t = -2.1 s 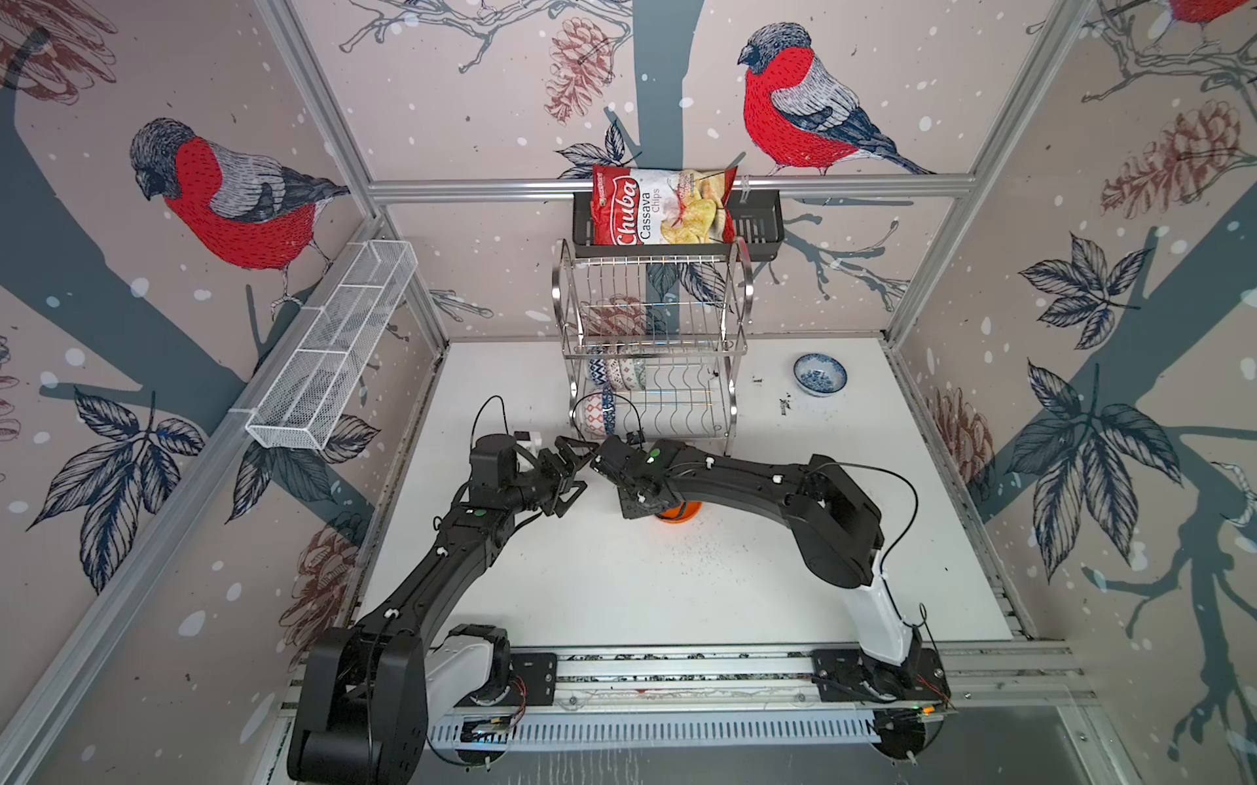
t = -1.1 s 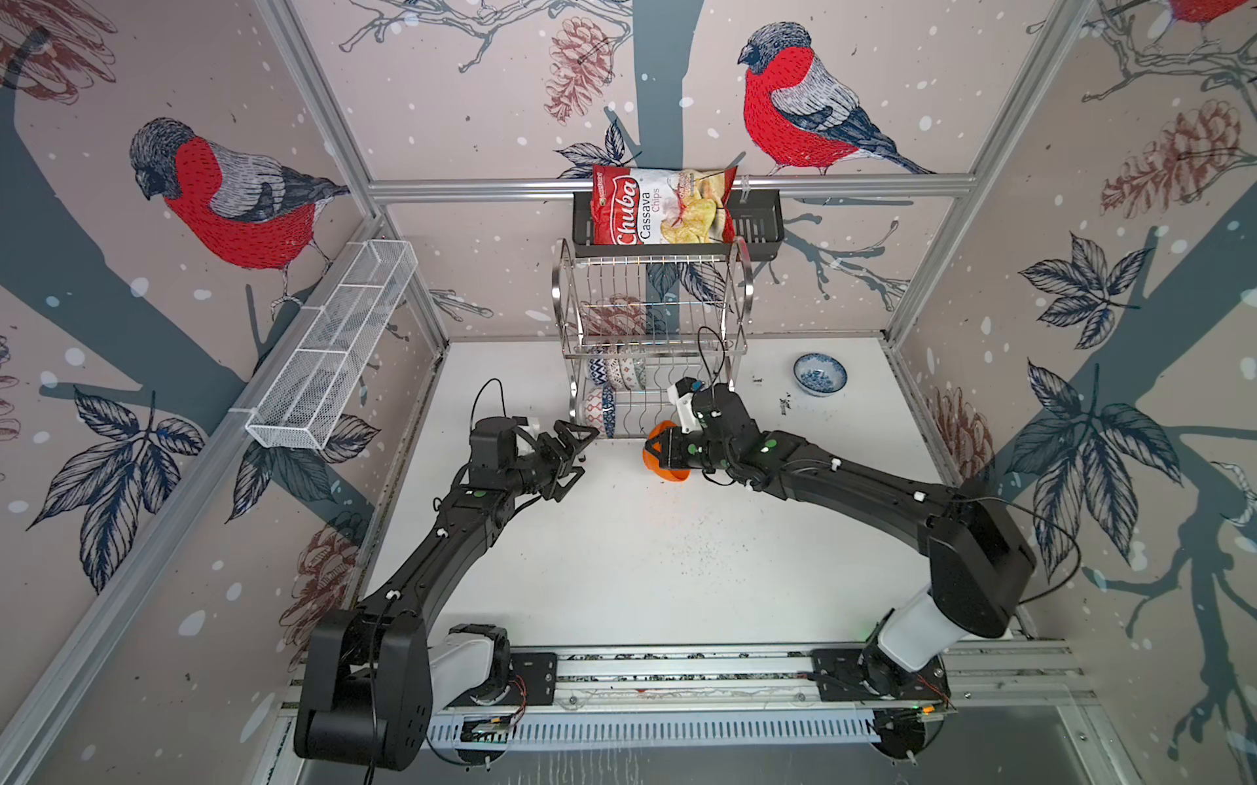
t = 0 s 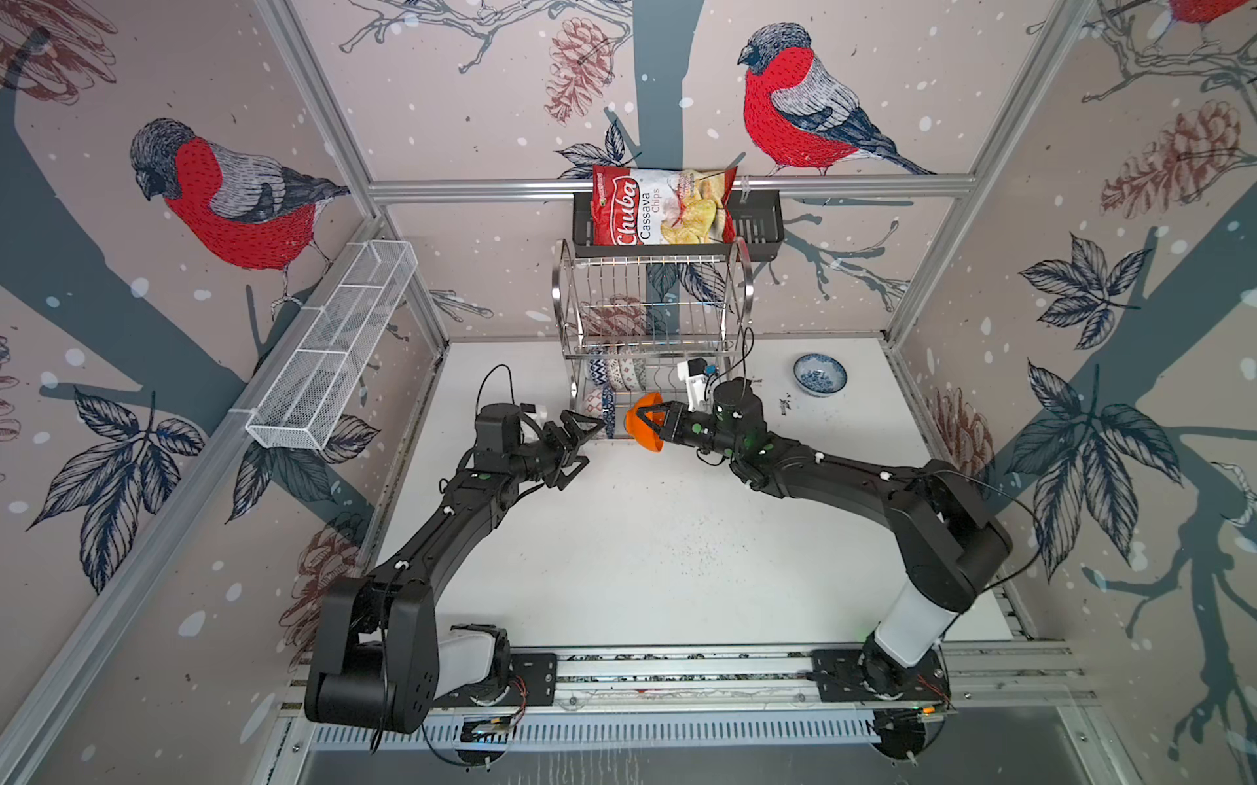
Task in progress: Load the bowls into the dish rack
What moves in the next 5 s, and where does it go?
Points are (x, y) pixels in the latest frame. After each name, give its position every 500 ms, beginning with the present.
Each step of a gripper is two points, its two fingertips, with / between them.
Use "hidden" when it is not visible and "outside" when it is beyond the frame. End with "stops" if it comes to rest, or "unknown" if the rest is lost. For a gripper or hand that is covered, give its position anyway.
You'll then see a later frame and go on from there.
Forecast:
orange bowl: (646, 420) (648, 411) (638, 410) (627, 410) stops
robot's right gripper: (638, 412)/(640, 412) (644, 399)/(645, 400) (634, 400)/(635, 401) (627, 396)/(627, 397) (621, 393)/(622, 394) (617, 392)/(618, 393) (617, 394)/(617, 395) stops

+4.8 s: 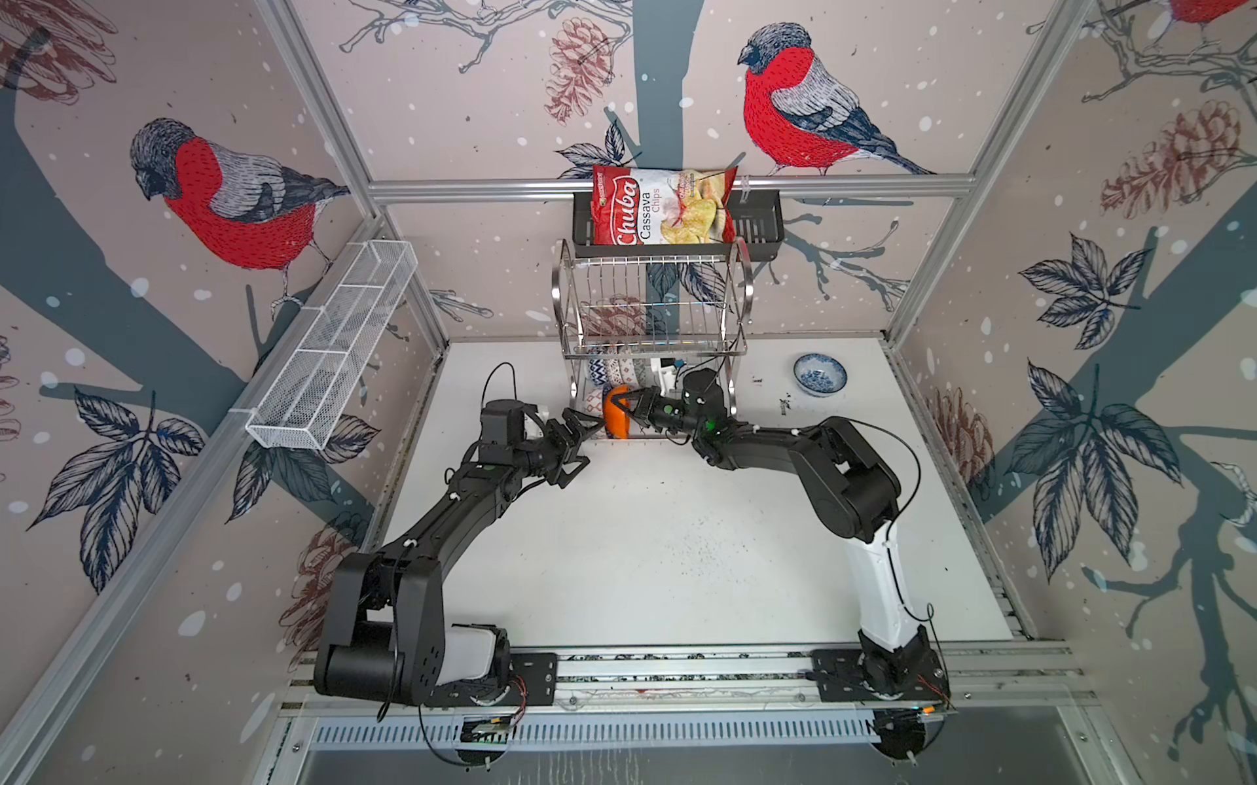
robot's right gripper: (611, 400)/(612, 401) (610, 402)/(611, 403) (608, 404)/(609, 404) (607, 404)/(610, 405) (608, 405)/(612, 407) (610, 408)/(615, 410) (612, 409)/(618, 412) (612, 406)/(619, 410) (612, 404)/(620, 408) (618, 405)/(628, 410) (634, 410)/(646, 416)

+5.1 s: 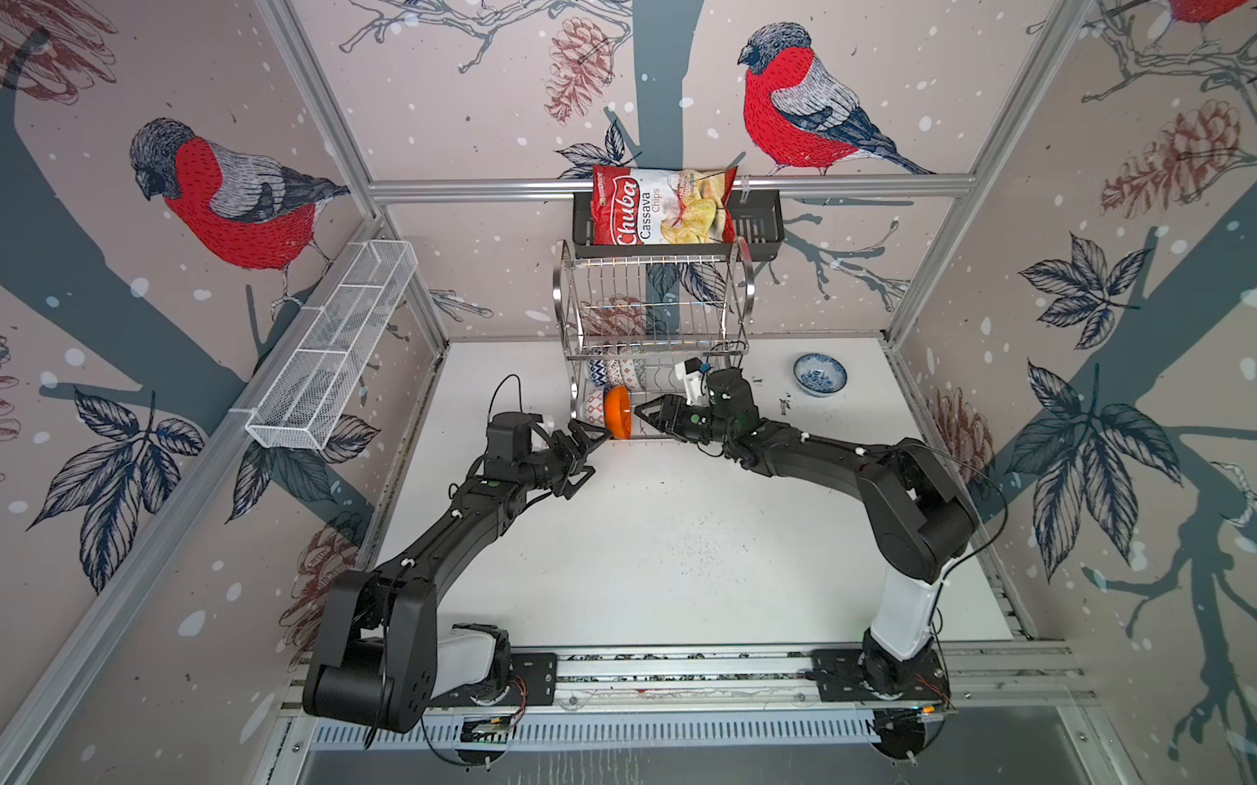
blue and white patterned bowl: (819, 373) (819, 373) (819, 373) (819, 373) (819, 373) (819, 373) (819, 373) (819, 373) (819, 373) (816, 378) (784, 414)
robot's left gripper: (594, 468)/(610, 433) (596, 469)/(612, 434) (597, 470)/(613, 435) (597, 471)/(613, 435) (599, 471)/(616, 436) (621, 473)/(640, 440) (669, 444)/(693, 417) (677, 435)/(703, 411) (675, 424)/(704, 402) (670, 427)/(700, 405) (656, 445)/(687, 422)
robot's right gripper: (636, 410)/(648, 417) (641, 410)/(662, 422) (649, 412)/(672, 425) (659, 412)/(680, 429) (671, 416)/(691, 432) (741, 398)/(766, 416) (804, 402)/(833, 434) (830, 373)/(854, 407) (824, 382)/(841, 404) (828, 394)/(831, 397) (821, 427)/(823, 430)

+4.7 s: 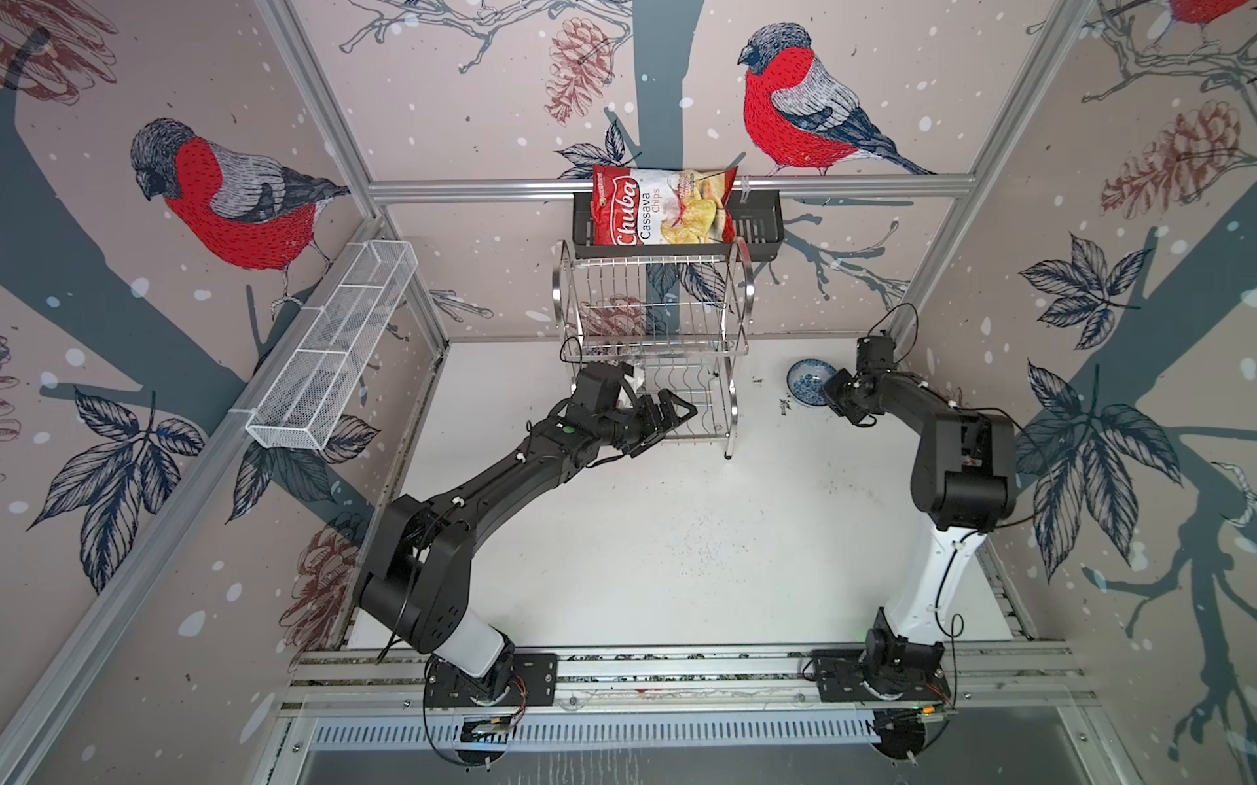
blue and white patterned bowl: (813, 381) (765, 436) (717, 491) (684, 495) (678, 495) (678, 495) (678, 495) (682, 495) (688, 494) (691, 490) (681, 472)
robot's left gripper: (665, 433)/(695, 410) (651, 460)/(681, 437) (634, 469)/(663, 444) (615, 483)/(644, 453) (603, 476)/(632, 448) (598, 464)/(631, 445) (552, 464)/(593, 440) (547, 478)/(587, 451) (553, 485)/(592, 456) (556, 480)/(593, 451) (567, 485)/(600, 455)
robot's right gripper: (826, 399)/(828, 402) (805, 448)/(808, 451) (735, 498)/(738, 499) (701, 501)/(704, 502) (689, 492)/(712, 495) (647, 479)/(694, 483) (639, 493)/(679, 497) (646, 499)/(668, 500) (658, 492)/(661, 492) (656, 482)/(659, 482) (656, 459)/(659, 460)

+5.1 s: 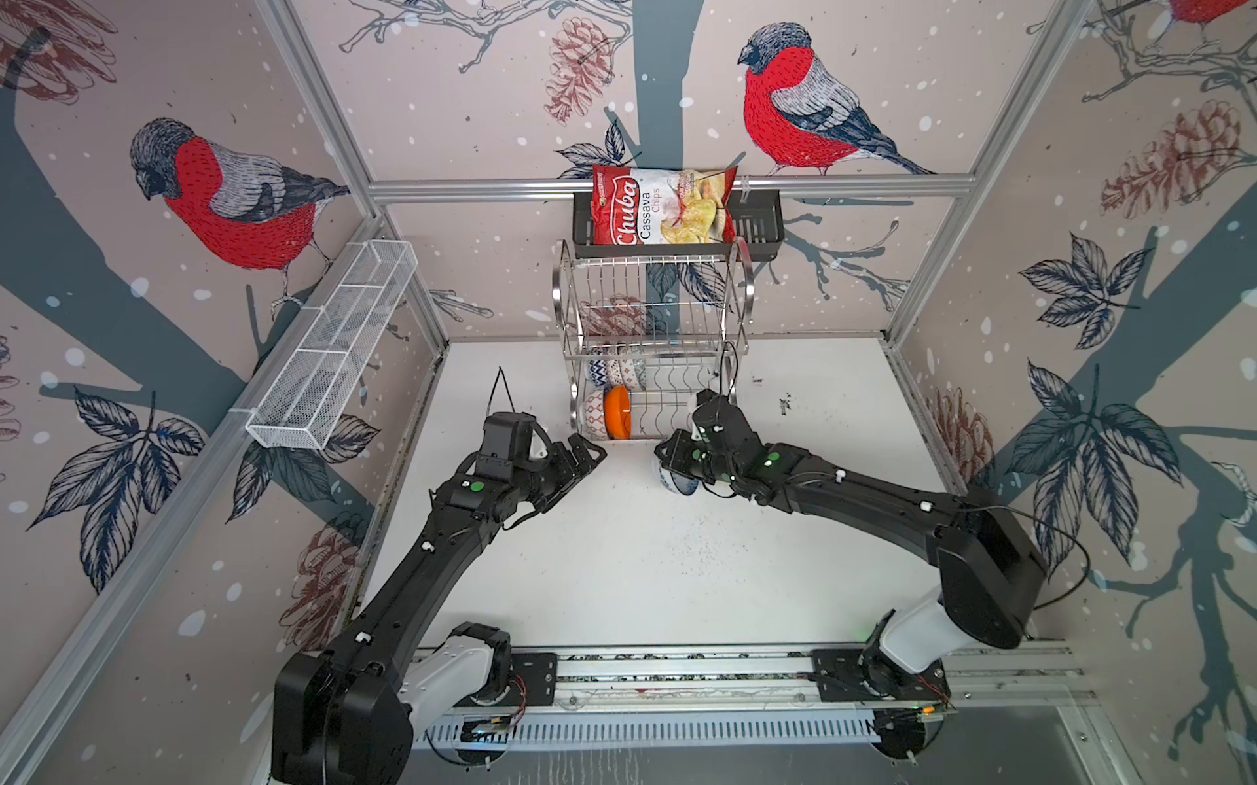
blue and white patterned bowl: (680, 465) (672, 426) (658, 414) (642, 408) stops
robot's left gripper: (572, 482)/(604, 453) (593, 470)/(614, 440) stops
robot's right gripper: (656, 449)/(658, 449) (660, 410)/(661, 411) (652, 397)/(653, 398) (639, 385)/(640, 386) (638, 392)/(639, 393) stops

